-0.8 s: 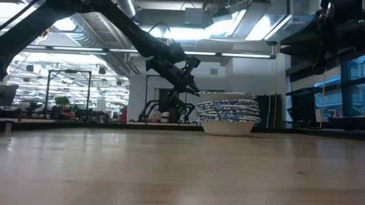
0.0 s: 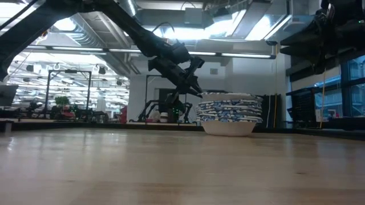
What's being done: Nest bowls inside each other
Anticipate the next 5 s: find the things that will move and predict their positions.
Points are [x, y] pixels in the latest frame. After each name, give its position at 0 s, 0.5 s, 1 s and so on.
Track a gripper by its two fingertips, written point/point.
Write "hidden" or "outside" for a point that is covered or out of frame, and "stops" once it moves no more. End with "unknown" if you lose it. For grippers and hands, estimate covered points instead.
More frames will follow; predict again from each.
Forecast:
robot's left gripper: [205, 98]/[205, 98] [203, 102]/[207, 97] [199, 102]/[204, 96] [200, 58]/[203, 52] [182, 10]/[184, 2] [155, 14]/[155, 6] [132, 39]/[132, 32] [119, 59]/[119, 54] [111, 71]/[111, 66] [107, 80]/[108, 75] [102, 92]/[103, 87]
robot's right gripper: [283, 46]/[282, 53] [283, 46]/[282, 53] [283, 46]/[282, 53] [283, 45]/[282, 52] [282, 43]/[282, 49] [282, 42]/[282, 49] [282, 50]/[282, 55] [281, 61]/[281, 66] [281, 70]/[282, 74] stops

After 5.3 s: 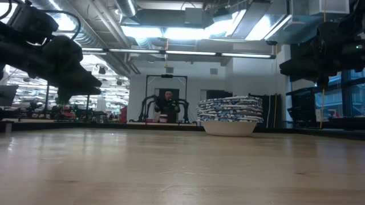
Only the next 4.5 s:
robot's right gripper: [281, 70]/[282, 74] [281, 70]/[282, 74] [281, 70]/[282, 74] [281, 70]/[282, 74] [286, 74]/[289, 78] stops

